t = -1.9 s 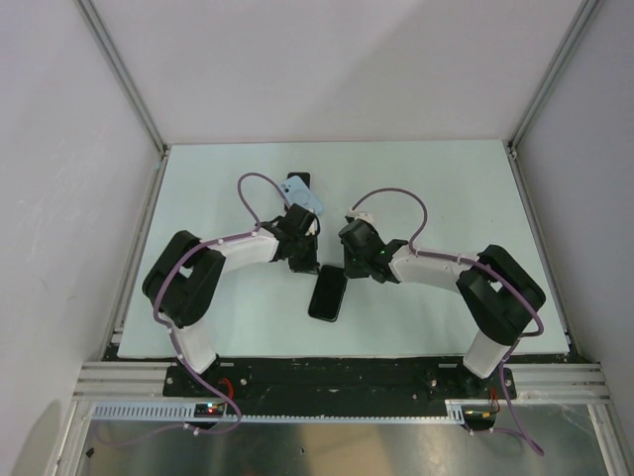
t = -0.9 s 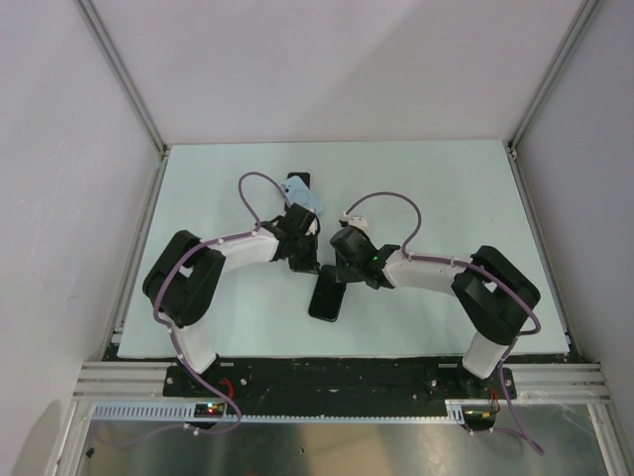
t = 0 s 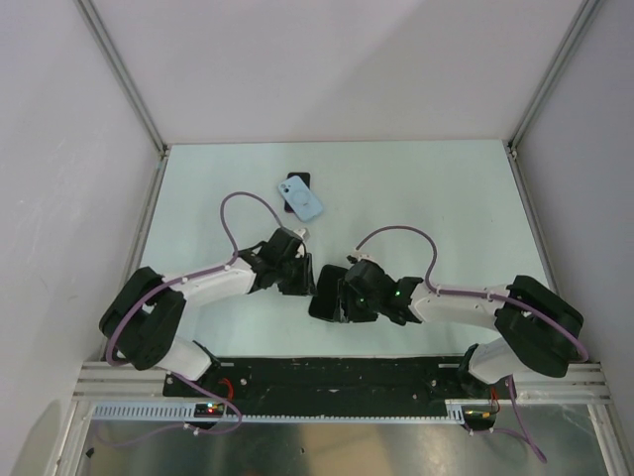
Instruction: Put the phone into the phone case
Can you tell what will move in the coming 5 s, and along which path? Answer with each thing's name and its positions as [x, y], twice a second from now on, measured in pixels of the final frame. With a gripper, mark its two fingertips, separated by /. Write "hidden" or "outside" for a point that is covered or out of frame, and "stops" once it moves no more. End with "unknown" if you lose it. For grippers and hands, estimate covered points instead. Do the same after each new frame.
robot's left gripper: [308, 293]/[316, 293] [312, 297]/[318, 297] [313, 297]/[318, 297] [315, 294]/[319, 294] [322, 273]/[327, 273] [324, 264]/[328, 264] [323, 264]/[327, 264] [327, 268]/[329, 268] [320, 278]/[325, 278] [324, 280]/[325, 280] [318, 280]/[325, 280]
robot's right gripper: [334, 318]/[348, 318] [333, 318]/[345, 317] [333, 317]/[338, 317] [333, 313]/[351, 311] [355, 277]/[372, 280] [346, 269]/[362, 272] [341, 272]/[356, 273] [342, 273]/[354, 273] [338, 275]/[354, 275] [345, 277]/[351, 277] [339, 274]/[359, 274]

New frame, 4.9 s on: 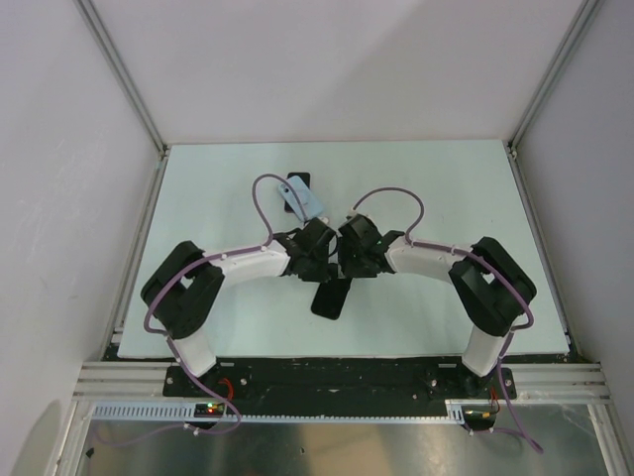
phone in black case: [332, 291] [332, 291] [332, 291] [332, 289] [355, 262] [393, 213] [389, 202] stops
robot's left gripper: [321, 280]/[325, 280] [281, 254]/[302, 250] [270, 265]/[293, 263] [270, 266]/[293, 264] [270, 267]/[293, 264] [274, 265]/[297, 261] [276, 264]/[299, 259] [269, 257]/[292, 251] [243, 243]/[265, 233] stops
robot's right gripper: [340, 274]/[356, 274] [319, 282]/[351, 288] [319, 282]/[350, 293] [324, 285]/[348, 290] [343, 260]/[368, 260] [385, 207]/[408, 207] [379, 202]/[401, 201] [375, 199]/[404, 198] [298, 203]/[323, 189] [301, 212]/[325, 198] [299, 220]/[322, 204]

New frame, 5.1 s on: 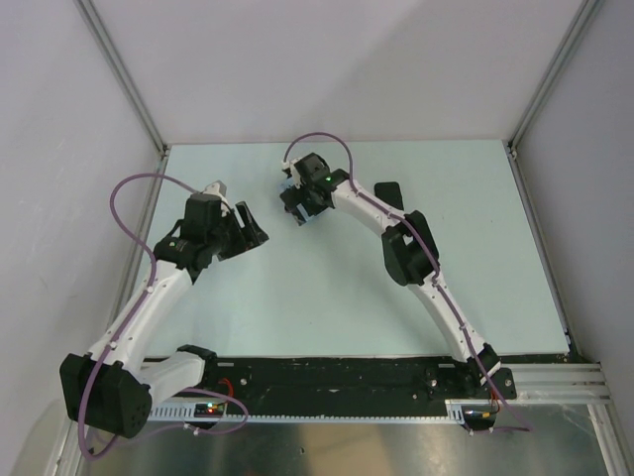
light blue phone case: [302, 200] [303, 210] [302, 240] [303, 258] [305, 271] [316, 272] stops
robot's left gripper: [243, 246]/[266, 237] [243, 246]/[266, 237] [250, 257]/[270, 245] [265, 263]/[282, 247] [280, 257]/[298, 240] [296, 248]/[314, 232] [302, 217]/[325, 206] [279, 209]/[306, 206] [282, 210]/[308, 208] [287, 206]/[308, 204] [287, 205]/[310, 205]
robot's right gripper: [300, 221]/[323, 205] [306, 223]/[321, 214] [309, 256]/[321, 256] [304, 281]/[315, 288] [305, 278]/[315, 289] [320, 278]/[334, 294] [343, 276]/[363, 287] [358, 277]/[382, 284] [359, 279]/[384, 285] [360, 278]/[385, 283] [360, 269]/[384, 274]

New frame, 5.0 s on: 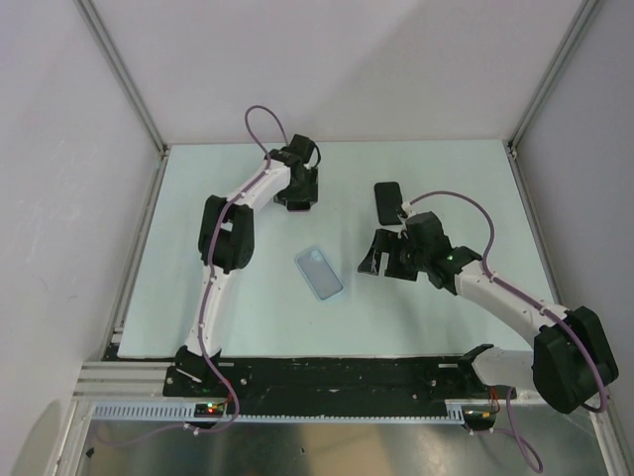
light blue phone case: [319, 273] [319, 273] [319, 273] [319, 273] [319, 273] [321, 272] [330, 267] [337, 262] stops
bare dark phone: [298, 191] [298, 191] [298, 191] [297, 196] [291, 215] [283, 236] [281, 255] [292, 275] [298, 277] stops
robot's left gripper: [287, 205]/[310, 205] [285, 206]/[311, 207] [287, 206]/[310, 207] [287, 209]/[309, 210] [281, 231]/[304, 233] [271, 252]/[293, 253] [271, 272]/[295, 269] [286, 293]/[312, 287] [285, 288]/[314, 281] [276, 264]/[307, 259] [278, 264]/[309, 260]
robot's right gripper: [360, 269]/[384, 273] [361, 266]/[386, 269] [361, 267]/[386, 271] [362, 266]/[387, 270] [342, 274]/[365, 270] [339, 280]/[344, 278] [353, 273]/[353, 273] [354, 271]/[370, 265] [338, 266]/[357, 263] [337, 263]/[356, 263] [342, 266]/[360, 266]

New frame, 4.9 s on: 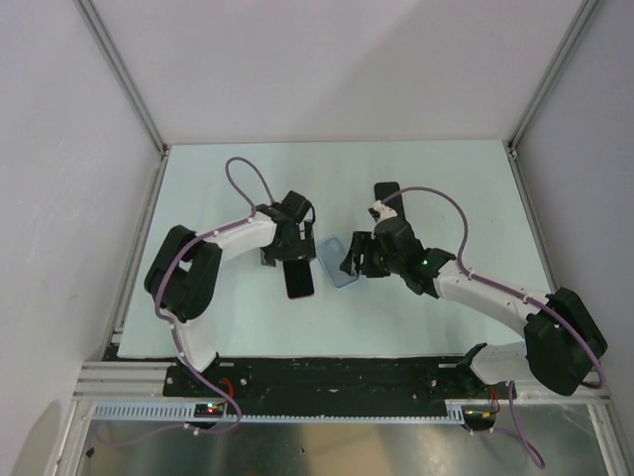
bare dark phone: [298, 277] [298, 277] [301, 279] [305, 282] [305, 283] [315, 271] [323, 267] [327, 270] [329, 262] stops
robot's left gripper: [277, 264]/[308, 260] [282, 265]/[311, 262] [288, 265]/[312, 263] [294, 270]/[317, 265] [296, 271]/[319, 266] [290, 254]/[320, 248] [313, 215]/[330, 221] [321, 237]/[327, 244] [321, 252]/[325, 258] [325, 258]/[328, 262] [329, 262]/[329, 262]
robot's right gripper: [342, 266]/[360, 266] [342, 267]/[360, 267] [325, 280]/[342, 279] [313, 288]/[329, 288] [308, 290]/[316, 290] [314, 286]/[314, 286] [338, 276]/[338, 276] [341, 280]/[341, 280] [338, 269]/[338, 269] [339, 271]/[339, 271] [341, 269]/[341, 263]

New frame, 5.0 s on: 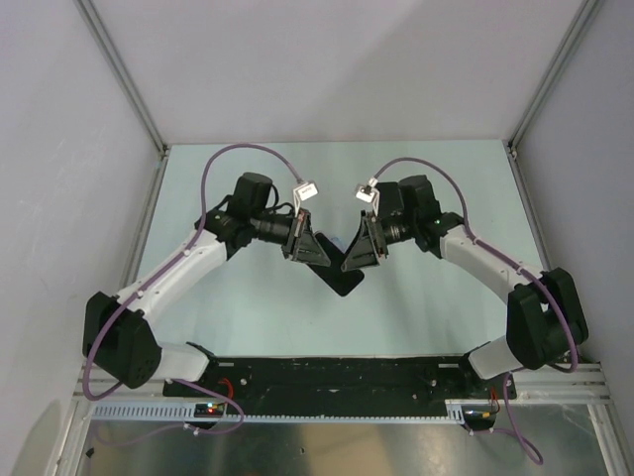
light blue phone case: [337, 262] [337, 262] [337, 262] [337, 262] [337, 262] [337, 262] [337, 262] [337, 262] [336, 263] [330, 267] [324, 271]
bare dark phone: [333, 264] [347, 212] [350, 204] [354, 203] [361, 208] [368, 213] [388, 221] [395, 234] [390, 238] [372, 250] [353, 263]
robot's left gripper: [330, 261]/[330, 261] [341, 209]/[341, 209] [346, 202]/[346, 201] [350, 203]/[350, 202] [352, 211]/[352, 211] [347, 216]/[352, 207] [303, 204]/[316, 203] [311, 235]/[321, 239] [316, 241]/[323, 244] [314, 251]/[314, 251] [296, 276]/[296, 276]
robot's right gripper: [341, 267]/[342, 259] [362, 229]/[368, 231] [362, 204]/[361, 212] [364, 205]/[363, 208] [363, 211]/[363, 212] [365, 216]/[365, 216] [405, 219]/[405, 220] [405, 232]/[406, 233] [404, 234]/[404, 235] [392, 240]/[392, 241] [360, 260]/[361, 260]

